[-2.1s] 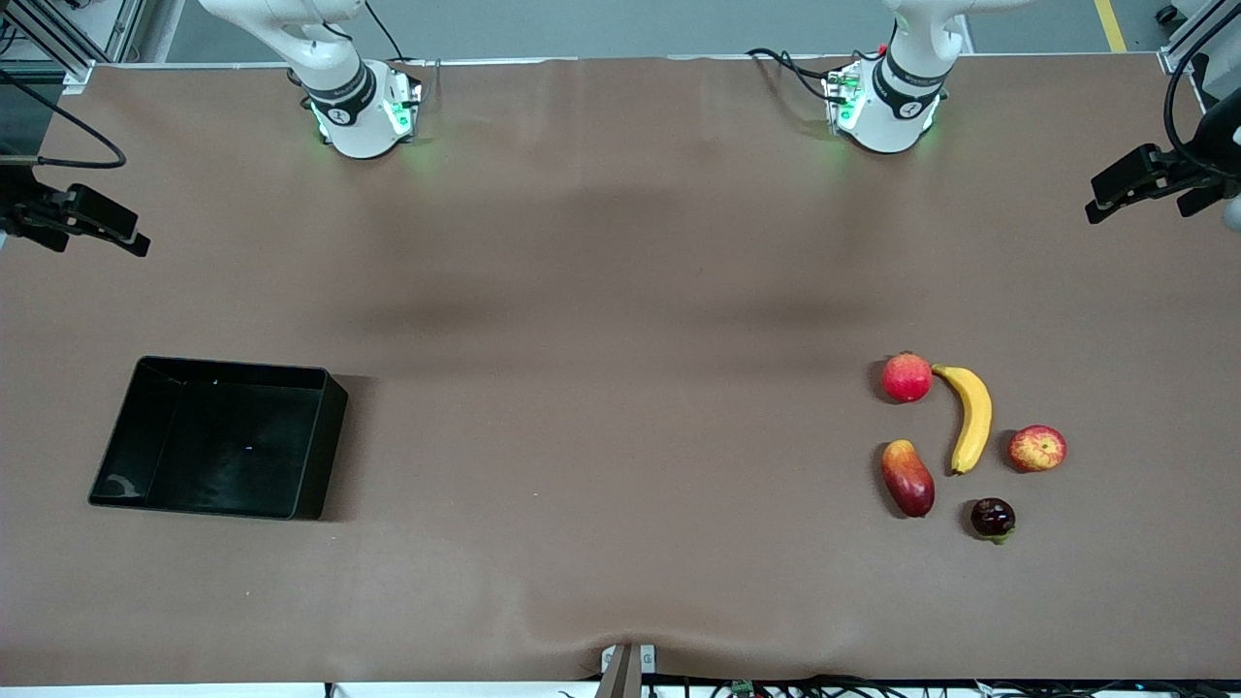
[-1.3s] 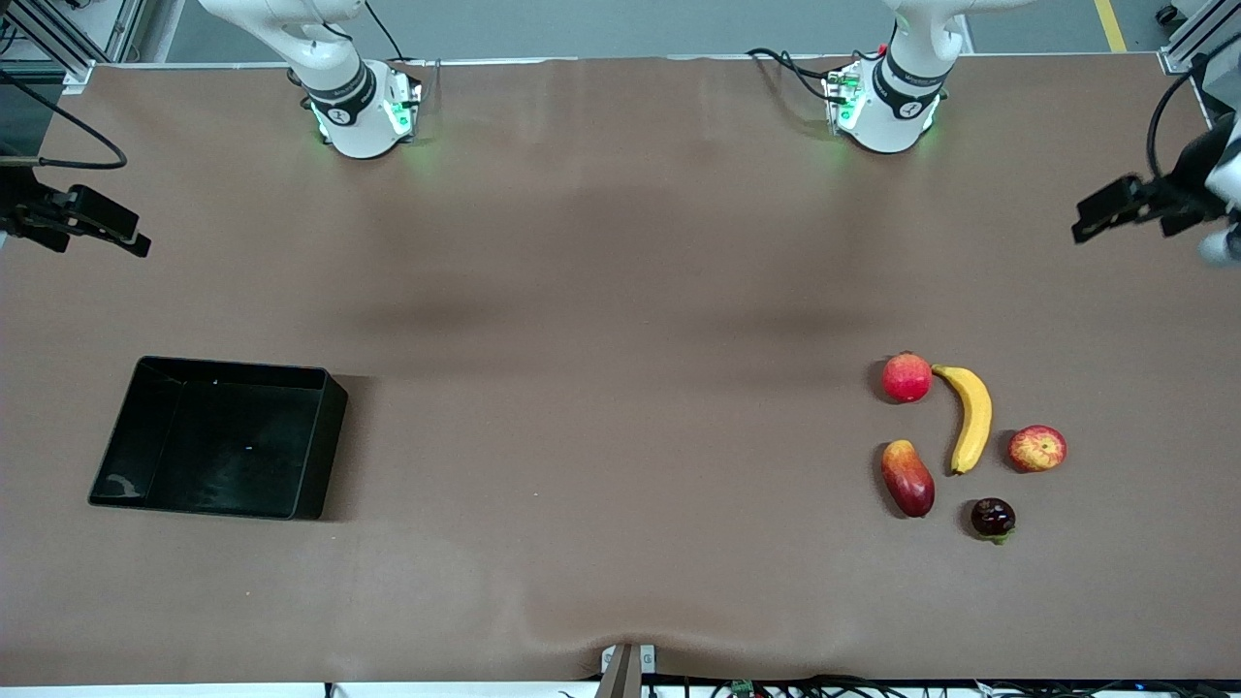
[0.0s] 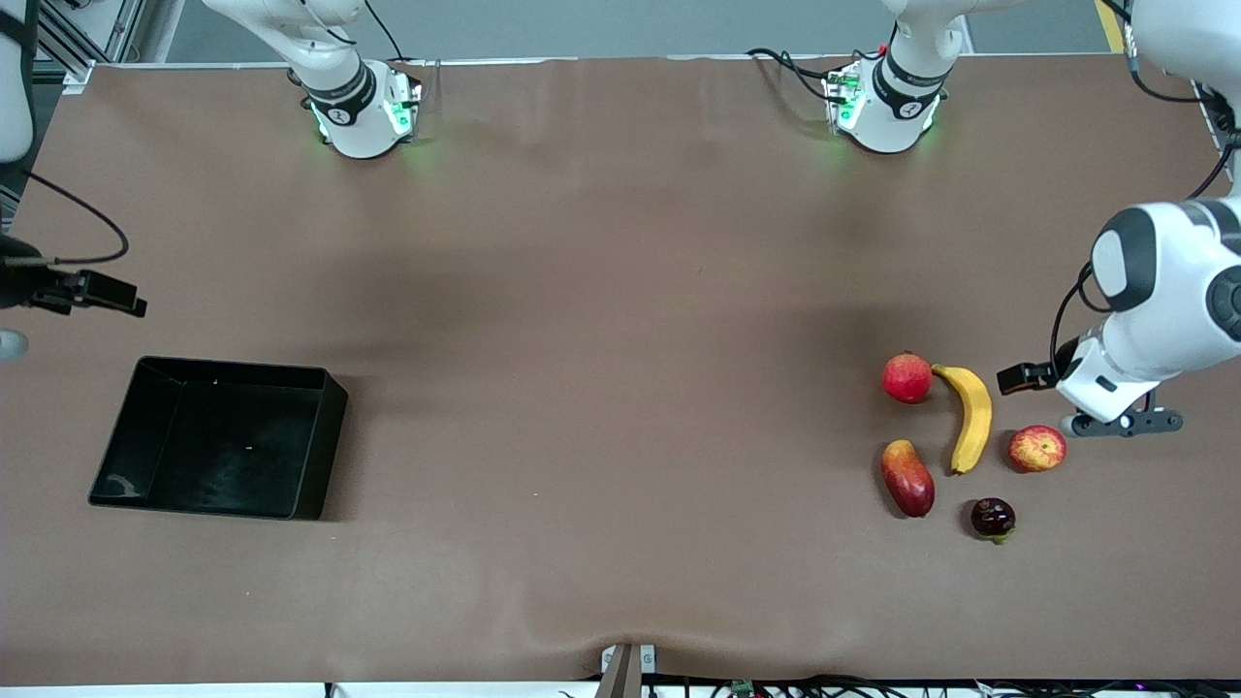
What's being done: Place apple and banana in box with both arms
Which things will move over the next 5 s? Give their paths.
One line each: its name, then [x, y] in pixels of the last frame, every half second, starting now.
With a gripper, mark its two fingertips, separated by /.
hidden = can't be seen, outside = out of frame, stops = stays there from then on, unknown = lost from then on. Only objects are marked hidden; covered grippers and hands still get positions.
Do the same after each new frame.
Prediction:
black box: [219, 438] [219, 438] [219, 438] [219, 438] [219, 438] [224, 430] [232, 413] [222, 416] [316, 396] [458, 401] [543, 390]
red-yellow apple: [1037, 448] [1037, 448] [1037, 448] [1040, 448] [1040, 448] [1033, 430] [1006, 401] [957, 386] [916, 379] [901, 371] [897, 364]
robot's left gripper: [1005, 391]/[1065, 387] [1027, 427]/[1086, 437] [1020, 444]/[1076, 457] [1020, 445]/[1074, 457] [1022, 442]/[1064, 452] [1027, 429]/[1073, 439] [984, 400]/[1032, 402] [934, 389]/[981, 383] [896, 384]/[943, 375] [878, 376]/[925, 367] [886, 366]/[934, 355]
robot's right gripper: [72, 309]/[141, 310] [63, 332]/[127, 330] [58, 365]/[118, 359] [109, 389]/[159, 383] [123, 404]/[171, 398] [133, 418]/[167, 414] [147, 424]/[150, 424] [126, 428]/[128, 427] [218, 423]/[220, 422] [357, 412]/[360, 411] [512, 383]/[515, 383]

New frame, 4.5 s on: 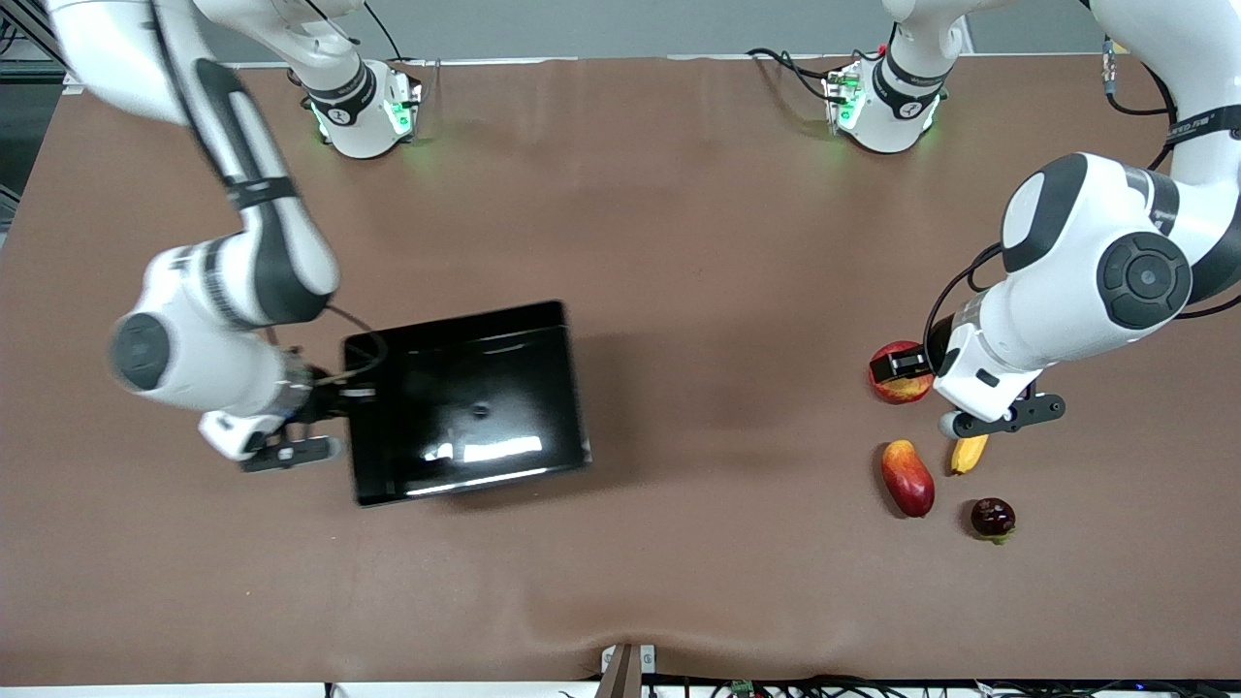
black box: [467, 401] [549, 389] [630, 377] [662, 371] stops
red-yellow apple: [900, 370] [897, 363] [895, 356] [878, 350] [851, 345] [788, 350] [724, 354] hidden [700, 357] stops
robot's left gripper: [879, 376]/[926, 366] [886, 366]/[935, 355] [881, 362]/[929, 352] [844, 356]/[891, 343] [832, 353]/[878, 339] [751, 352]/[794, 337] [696, 361]/[734, 344] [686, 368]/[720, 350] [687, 382]/[731, 357] [788, 401]/[843, 372] [948, 424]/[1007, 413]
robot's right gripper: [366, 412]/[369, 411] [520, 379]/[522, 379] [557, 356]/[560, 356] [571, 351]/[573, 351] [560, 354]/[580, 355] [540, 365]/[591, 368] [491, 399]/[545, 401] [442, 425]/[497, 421] [433, 427]/[488, 422] [432, 427]/[487, 423] [363, 433]/[420, 429]

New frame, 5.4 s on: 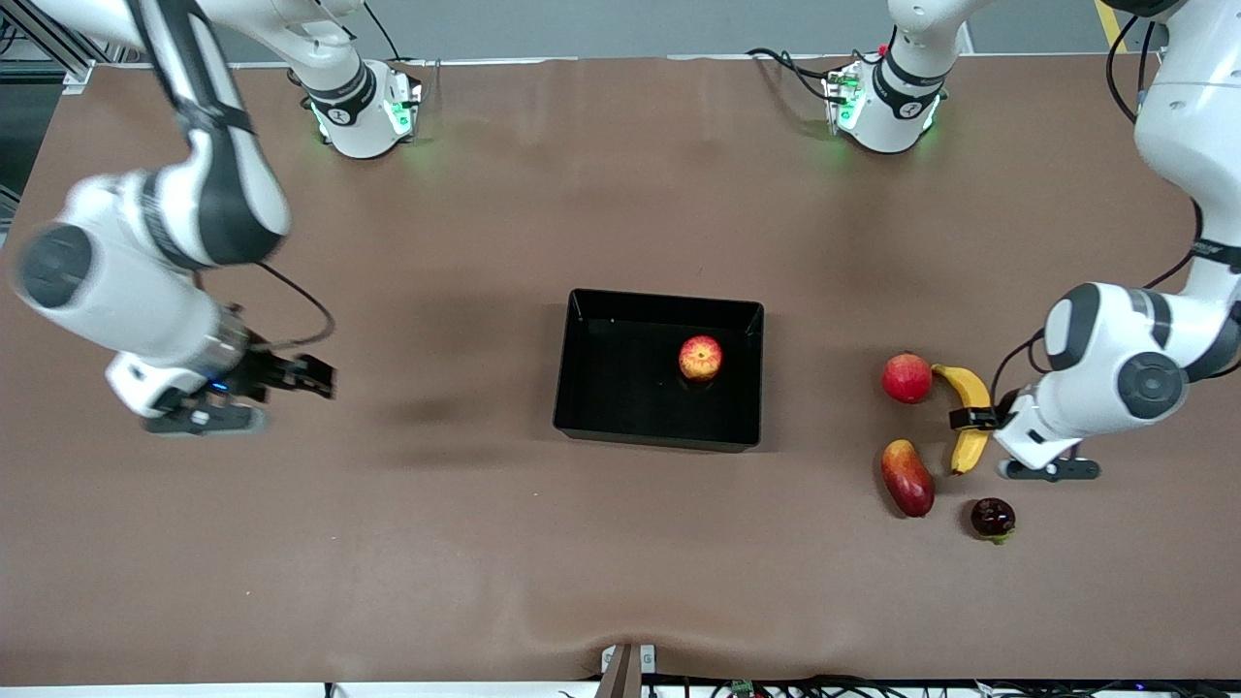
yellow banana: [969, 415] [969, 415] [892, 393] [815, 372] [710, 357] [669, 362] [630, 366] stops
robot's left gripper: [959, 425]/[1011, 424] [959, 416]/[988, 417] [985, 410]/[1009, 413] [873, 374]/[898, 372] [708, 353]/[729, 345] [649, 351]/[668, 342] [629, 364]/[649, 356] [637, 399]/[687, 380] [829, 401]/[896, 379] [933, 340]/[1013, 323] [1010, 271]/[1094, 263]
robot's right gripper: [271, 398]/[333, 394] [141, 315]/[208, 314] [63, 251]/[135, 254] [65, 233]/[135, 243] [40, 228]/[114, 235] [35, 228]/[110, 235] [36, 228]/[111, 235] [35, 228]/[111, 235] [38, 228]/[114, 234] [63, 224]/[139, 228] [66, 224]/[142, 227]

